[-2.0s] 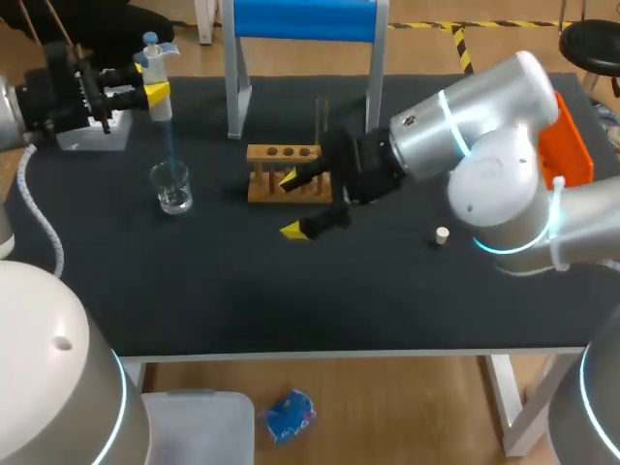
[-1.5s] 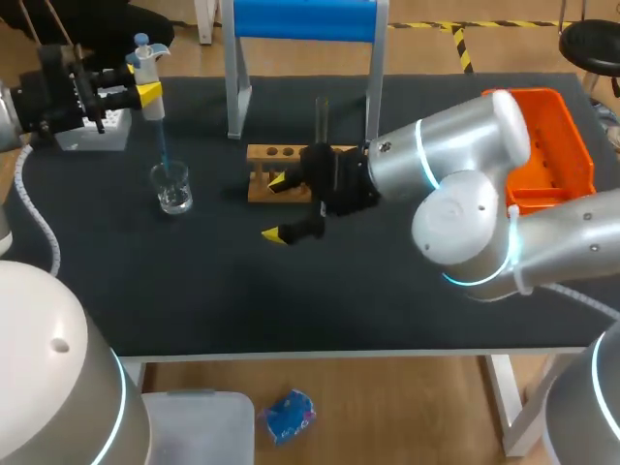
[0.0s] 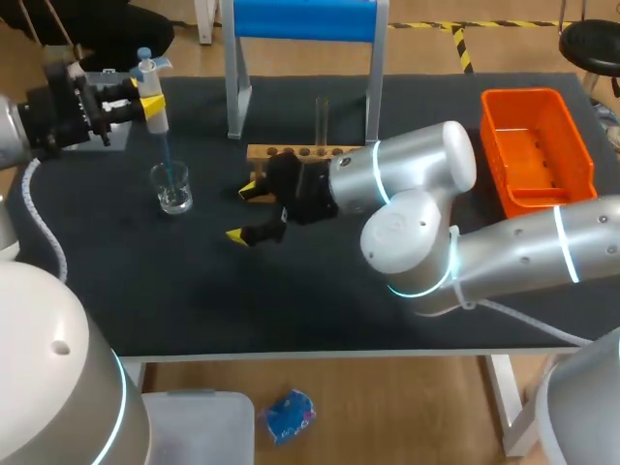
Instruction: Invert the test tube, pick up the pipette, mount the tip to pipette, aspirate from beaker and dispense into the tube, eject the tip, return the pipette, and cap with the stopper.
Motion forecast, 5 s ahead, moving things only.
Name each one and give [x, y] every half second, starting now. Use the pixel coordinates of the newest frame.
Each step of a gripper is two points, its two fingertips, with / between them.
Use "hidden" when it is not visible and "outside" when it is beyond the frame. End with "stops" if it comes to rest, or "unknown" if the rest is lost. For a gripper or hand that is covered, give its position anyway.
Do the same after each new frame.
white pipette with blue tip: [156, 107] [158, 117] [160, 122] stops
robot's left gripper: [158, 87]/[163, 96] [159, 97]/[164, 106] [161, 103]/[166, 112] stops
robot's right gripper: [228, 235]/[239, 199] [225, 236]/[236, 199] [224, 236]/[236, 199] [224, 236]/[235, 199] [224, 236]/[235, 199] [224, 237]/[235, 200] [225, 219]/[231, 179] [238, 179]/[239, 138] [239, 134]/[233, 93] [226, 123]/[216, 86] [220, 112]/[208, 76]

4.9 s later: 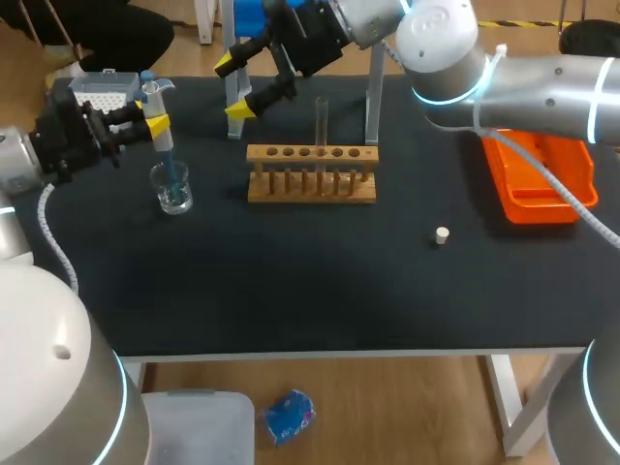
robot's right gripper: [224, 115]/[213, 79] [189, 97]/[174, 60] [162, 76]/[152, 56] [140, 68]/[140, 68] [136, 71]/[135, 71] [137, 73]/[137, 73] [139, 77]/[139, 77] [140, 82]/[139, 81] [140, 83]/[140, 83] [137, 71]/[137, 71] [140, 61]/[139, 61]

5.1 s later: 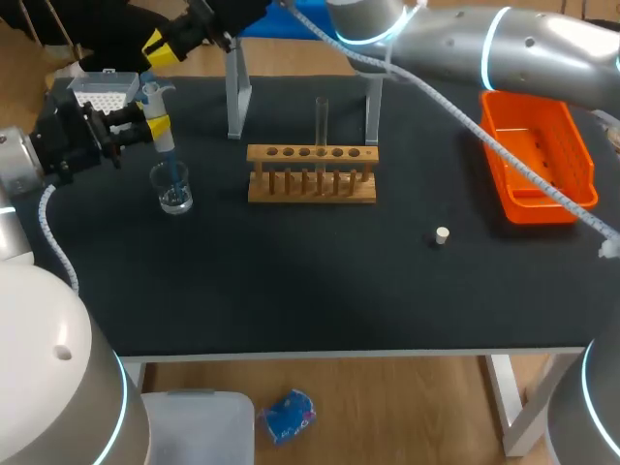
white pipette with blue tip: [162, 127] [162, 127] [162, 127] [160, 123] [153, 113] stops
robot's left gripper: [162, 107]/[167, 116] [162, 107]/[167, 116] [162, 107]/[167, 116] [160, 104]/[166, 113] [154, 92]/[160, 102] stops
robot's right gripper: [147, 63]/[144, 59] [207, 77]/[192, 48] [233, 88]/[217, 50] [235, 90]/[220, 53] [272, 94]/[265, 58] [321, 108]/[320, 72] [348, 133]/[349, 96] [356, 144]/[354, 107] [351, 141]/[346, 107] [346, 140]/[342, 107] [346, 141]/[341, 107]

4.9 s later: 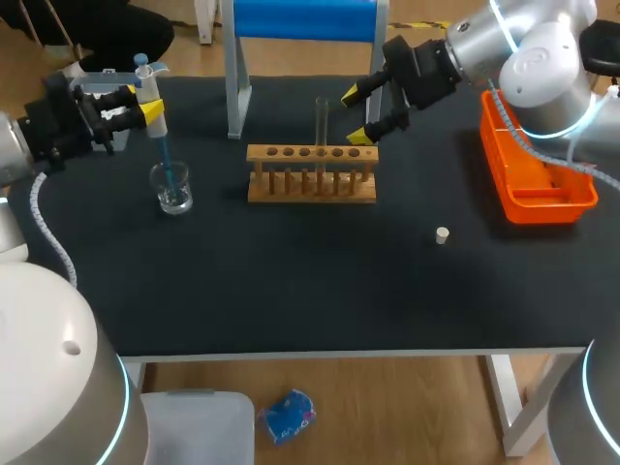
white pipette with blue tip: [154, 112] [153, 108] [158, 68] [174, 34] [236, 20] [299, 6] [324, 0] stops
robot's left gripper: [155, 91]/[161, 101] [154, 86]/[160, 95] [153, 53]/[159, 63] outside outside outside outside outside outside outside outside

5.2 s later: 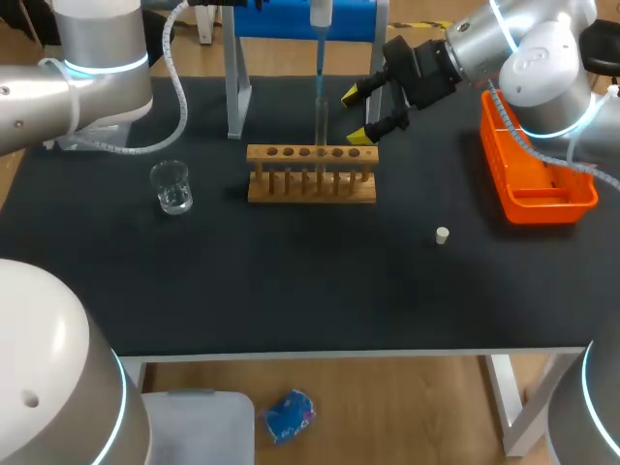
white pipette with blue tip: [321, 0] [325, 3] [326, 4] [325, 7] [324, 11] [323, 15] [323, 20] [323, 25] [324, 27] [324, 30] [324, 33]
robot's left gripper: outside outside outside outside outside outside outside/[335, 3] outside/[335, 8] [334, 2]/[336, 10] [333, 5]/[335, 13] [334, 8]/[335, 17]

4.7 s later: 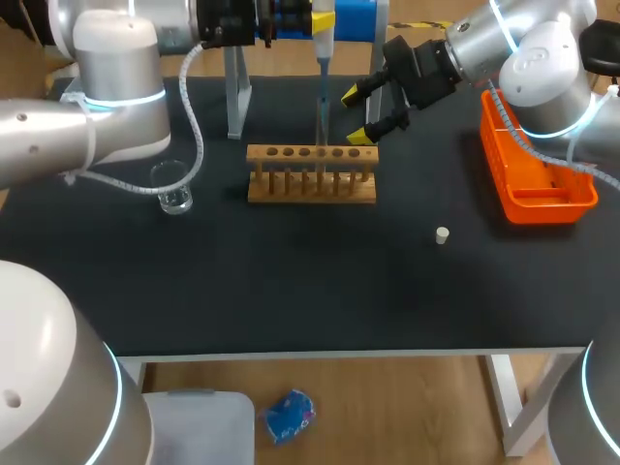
robot's right gripper: [346, 141]/[341, 107] [346, 141]/[341, 107] [346, 141]/[341, 107] [373, 105]/[365, 70] [392, 47]/[384, 8] outside outside outside outside outside outside

